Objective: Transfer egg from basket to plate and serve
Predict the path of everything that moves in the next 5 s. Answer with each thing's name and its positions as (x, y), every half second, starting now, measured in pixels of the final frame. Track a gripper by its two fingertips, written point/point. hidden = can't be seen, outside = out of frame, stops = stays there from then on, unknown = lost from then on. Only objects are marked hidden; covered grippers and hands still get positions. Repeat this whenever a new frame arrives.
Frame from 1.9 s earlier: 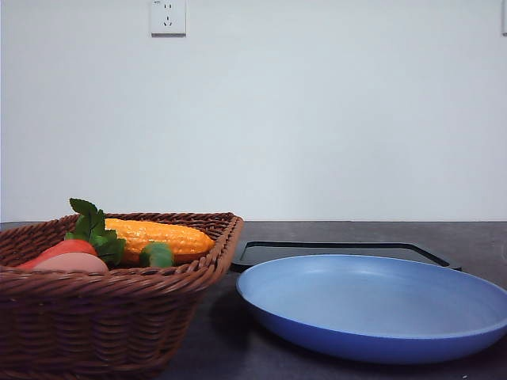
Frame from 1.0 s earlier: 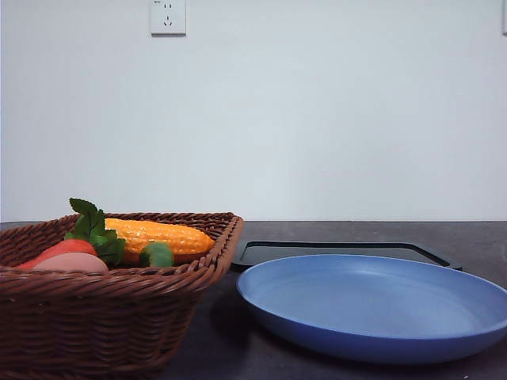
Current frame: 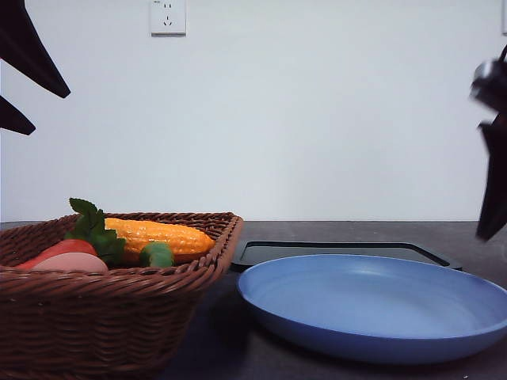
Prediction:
brown egg: (71, 276) (71, 276) (71, 276) (71, 276) (71, 276) (69, 276) (66, 276) (103, 165) (196, 40) (273, 76) (309, 145)
blue plate: (375, 308) (375, 308) (388, 295) (461, 217) (478, 181) (475, 175) (463, 164) (434, 151) (391, 164) (370, 179) (369, 182)
robot's left gripper: (44, 136)/(68, 110) (45, 136)/(69, 110) (49, 134)/(75, 103) (63, 150)/(93, 122) (72, 254)/(105, 250) (77, 317)/(112, 319) (79, 325)/(96, 326) (84, 297)/(95, 298) (191, 23)/(201, 15) (298, 71)/(312, 62) (331, 172)/(351, 166)
robot's right gripper: (494, 219)/outside (457, 294)/(473, 303) (466, 291)/(466, 291) outside outside outside outside outside (495, 147)/(495, 147) (462, 176)/(462, 176) (465, 179)/(465, 179)

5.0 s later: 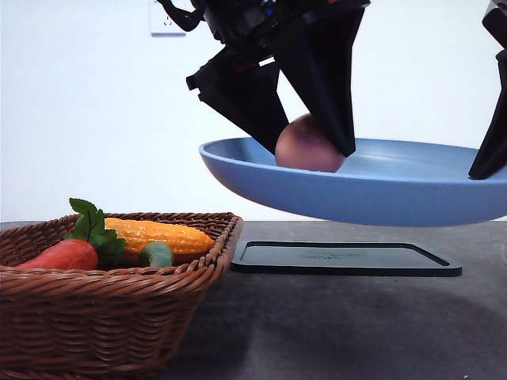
brown egg: (310, 145) (285, 178) (290, 177) (315, 184) (320, 227) (322, 239) (314, 239) (306, 238) (291, 237) (300, 237) (297, 237)
blue plate: (369, 182) (367, 210) (349, 197) (330, 192) (333, 232) (337, 245) stops
robot's left gripper: (328, 173)/(363, 163) (315, 113)/(355, 93) outside outside outside outside outside outside (55, 83)/(55, 83) (53, 102)/(53, 102) (51, 114)/(51, 114)
robot's right gripper: (465, 179)/(465, 179) (475, 195)/(475, 195) (435, 192)/(435, 192) (387, 177)/(387, 177) (392, 248)/(392, 248) (397, 251)/(399, 251) (394, 228)/(411, 238) (433, 124)/(433, 124) (400, 50)/(400, 50) (391, 115)/(391, 115) (389, 133)/(389, 133)

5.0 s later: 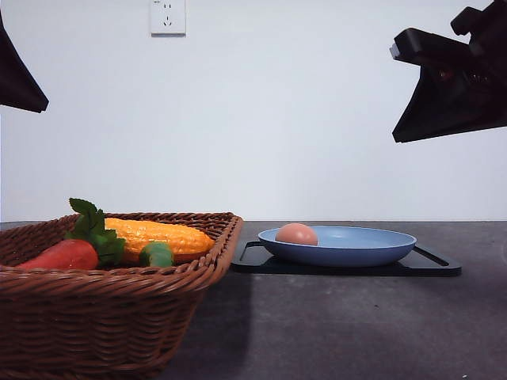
robot's left gripper: (51, 114)/(51, 114) outside outside outside stops
robot's right gripper: (389, 133)/(389, 133) (389, 133)/(389, 133) (389, 133)/(389, 133) (389, 133)/(389, 133) (389, 133)/(389, 133) (411, 115)/(411, 115) outside outside outside stops

